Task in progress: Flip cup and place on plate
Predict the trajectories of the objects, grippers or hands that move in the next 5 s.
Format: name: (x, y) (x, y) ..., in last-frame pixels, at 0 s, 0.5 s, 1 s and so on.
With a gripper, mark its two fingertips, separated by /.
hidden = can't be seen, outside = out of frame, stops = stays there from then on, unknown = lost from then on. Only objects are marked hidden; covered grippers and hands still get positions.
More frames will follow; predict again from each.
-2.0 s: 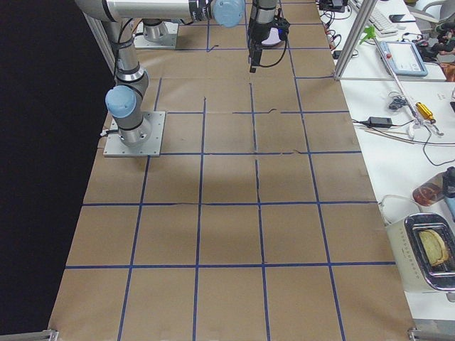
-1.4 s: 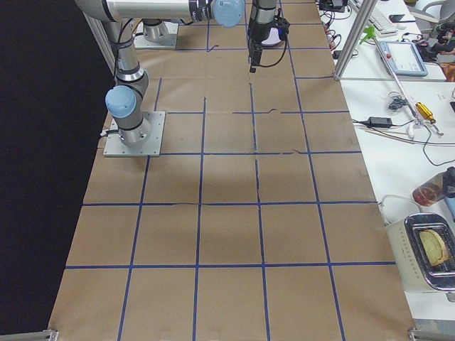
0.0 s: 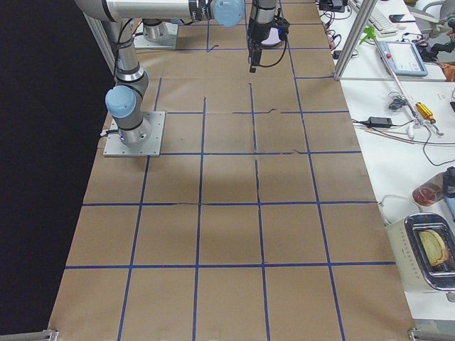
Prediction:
robot's left gripper: outside outside outside outside (255, 2)/(255, 2) (253, 16)/(253, 16) (254, 21)/(254, 21) (255, 16)/(255, 21) outside/(255, 9) outside/(245, 0) outside/(235, 0)

